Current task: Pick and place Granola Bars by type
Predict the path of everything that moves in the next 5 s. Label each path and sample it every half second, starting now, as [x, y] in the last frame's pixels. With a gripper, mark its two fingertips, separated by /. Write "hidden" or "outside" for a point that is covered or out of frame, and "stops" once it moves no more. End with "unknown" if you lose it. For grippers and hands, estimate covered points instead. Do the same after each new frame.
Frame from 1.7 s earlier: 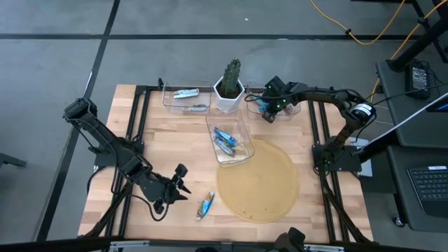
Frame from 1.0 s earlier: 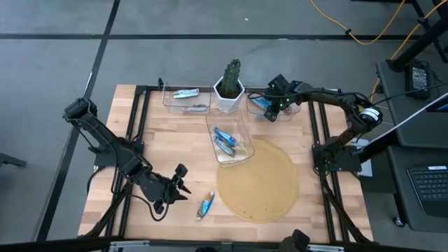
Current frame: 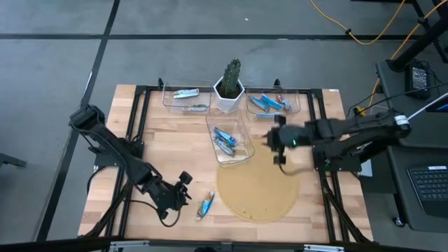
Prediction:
blue and gold granola bar: [205, 206] [205, 206] [205, 206] [205, 206] [206, 206] [204, 207] [203, 202] [202, 185] [198, 164] [195, 142] [195, 108]
robot's left gripper: [191, 198]/[188, 203] [199, 202]/[195, 207] [202, 206]/[196, 213] [204, 210]/[197, 218] [203, 213]/[197, 219] [200, 216]/[199, 217] [201, 215]/[201, 215] [206, 196]/[206, 196] [202, 171]/[202, 171] [200, 150]/[200, 150] [201, 115]/[201, 115]
robot's right gripper: [262, 142]/[263, 136] [248, 176]/[248, 170] [245, 178]/[245, 172] [245, 178]/[245, 172] [245, 178]/[245, 172] [245, 178]/[245, 172] [245, 178]/[245, 172] [245, 178]/[245, 172] [245, 178]/[245, 172] [245, 177]/[245, 171] [244, 173]/[244, 167]

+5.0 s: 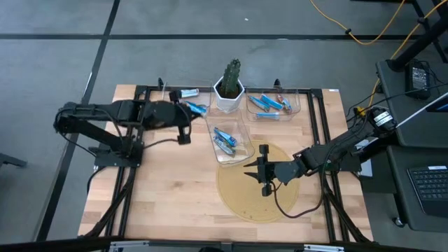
blue and gold granola bar: [195, 108] [192, 91] [190, 78] hidden hidden hidden hidden hidden [195, 102] stops
robot's left gripper: [201, 115]/[201, 115] [197, 92]/[197, 92] [194, 80]/[194, 80] [196, 82]/[196, 82] [198, 87]/[198, 87] [198, 91]/[198, 91] [200, 94]/[200, 94] [201, 98]/[201, 98] [202, 99]/[202, 100] [196, 93]/[199, 98] [197, 112]/[197, 114]
robot's right gripper: [244, 173]/[244, 167] [244, 173]/[244, 167] [244, 173]/[244, 167] [244, 172]/[244, 167] [245, 172]/[244, 167] [245, 175]/[245, 169] [246, 175]/[245, 169] [246, 175]/[245, 169] [246, 174]/[245, 169] [244, 168]/[244, 162] [246, 130]/[246, 130]

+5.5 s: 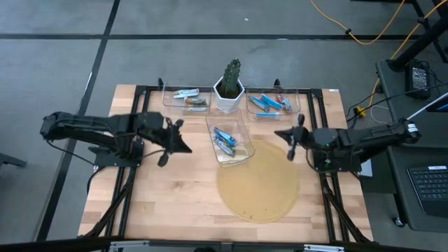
robot's left gripper: [192, 151]/[192, 151] [177, 145]/[177, 145] [176, 150]/[176, 150] stops
robot's right gripper: [274, 131]/[274, 131] [280, 140]/[280, 140] [281, 142]/[281, 141] [281, 144]/[281, 144] [280, 149]/[280, 148] [284, 147]/[284, 147] [282, 153]/[282, 152] stops

